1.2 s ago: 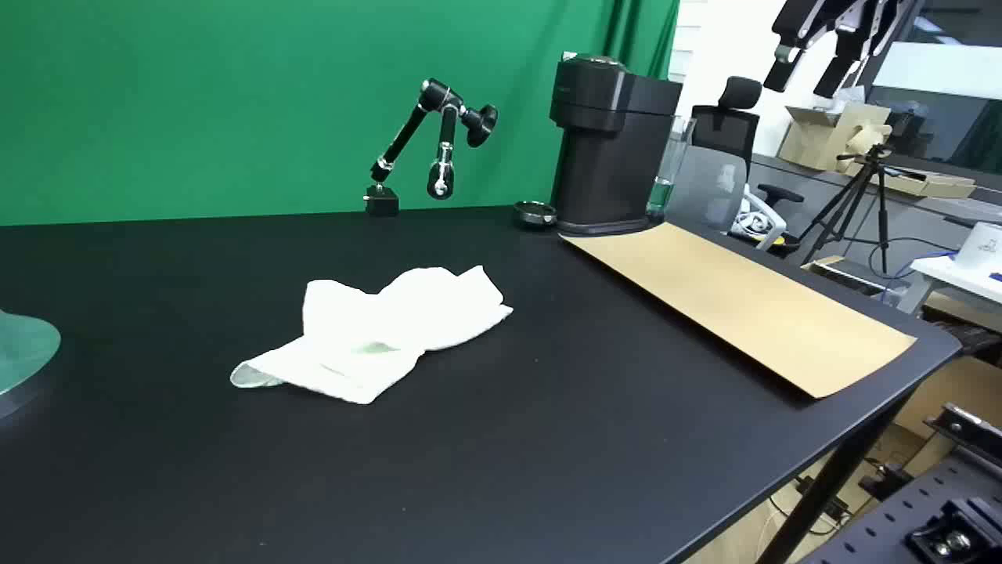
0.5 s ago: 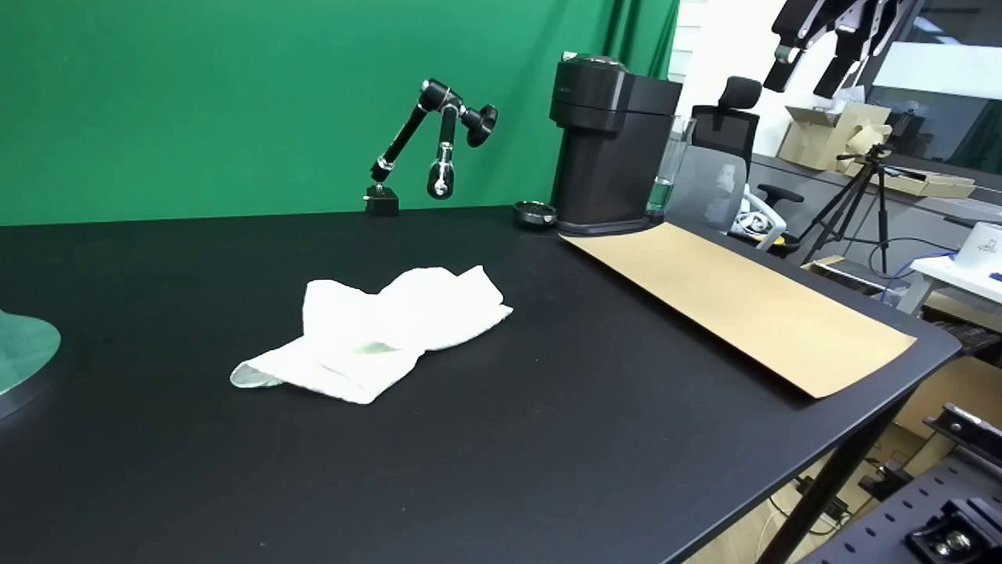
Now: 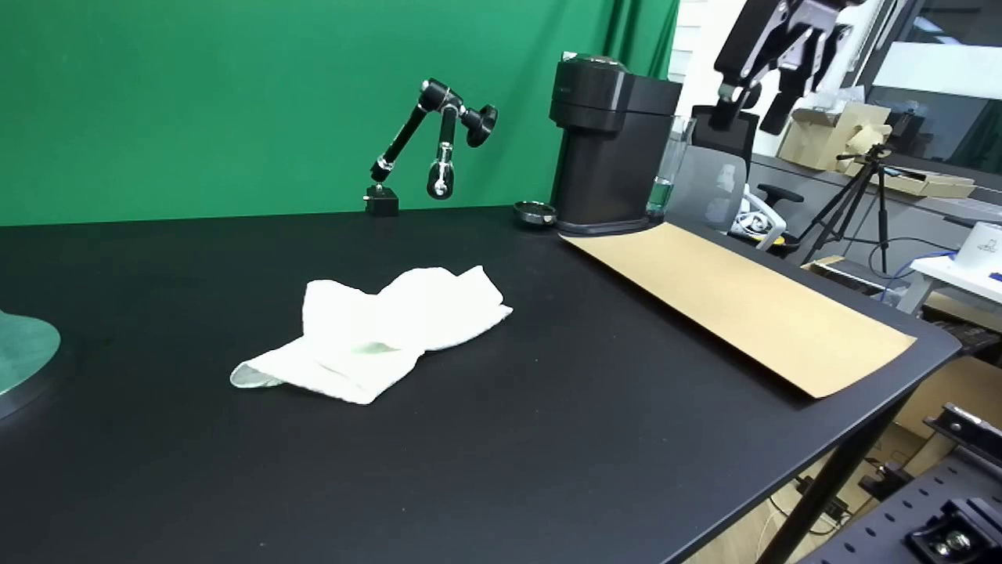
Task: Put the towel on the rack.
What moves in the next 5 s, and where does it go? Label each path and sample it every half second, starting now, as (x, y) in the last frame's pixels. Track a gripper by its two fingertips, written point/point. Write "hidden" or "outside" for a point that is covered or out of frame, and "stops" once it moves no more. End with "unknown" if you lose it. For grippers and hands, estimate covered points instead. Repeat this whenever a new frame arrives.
white towel: (377, 332) (377, 332) (377, 332) (377, 332) (377, 332) (377, 332) (373, 330) (369, 328) (359, 325) (319, 283) (292, 211)
gripper: (767, 129)/(723, 127) (623, 169)/(574, 178) (555, 215)/(502, 236) (549, 217)/(502, 246) (540, 235)/(497, 265) (514, 274)/(466, 309) (481, 309)/(442, 335) (456, 311)/(445, 318) (434, 300)/(433, 301) (335, 195)/(334, 195) (256, 65)/(254, 65)

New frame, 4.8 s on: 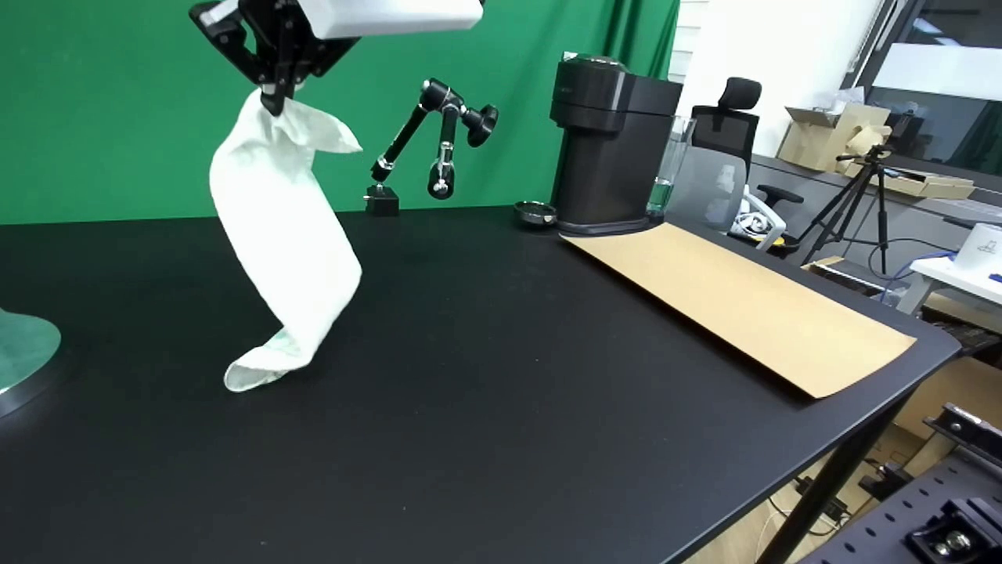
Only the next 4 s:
white towel: (285, 235) (303, 175) (339, 166) (379, 169) (419, 172) (458, 162) (425, 182) stops
gripper: (273, 104)/(271, 105) (317, 49)/(316, 49) (415, 51)/(414, 51) (445, 95)/(444, 96) (481, 105)/(480, 105) (547, 130)/(546, 130) (576, 156)/(556, 159) (593, 171)/(544, 181) (588, 196)/(546, 216)

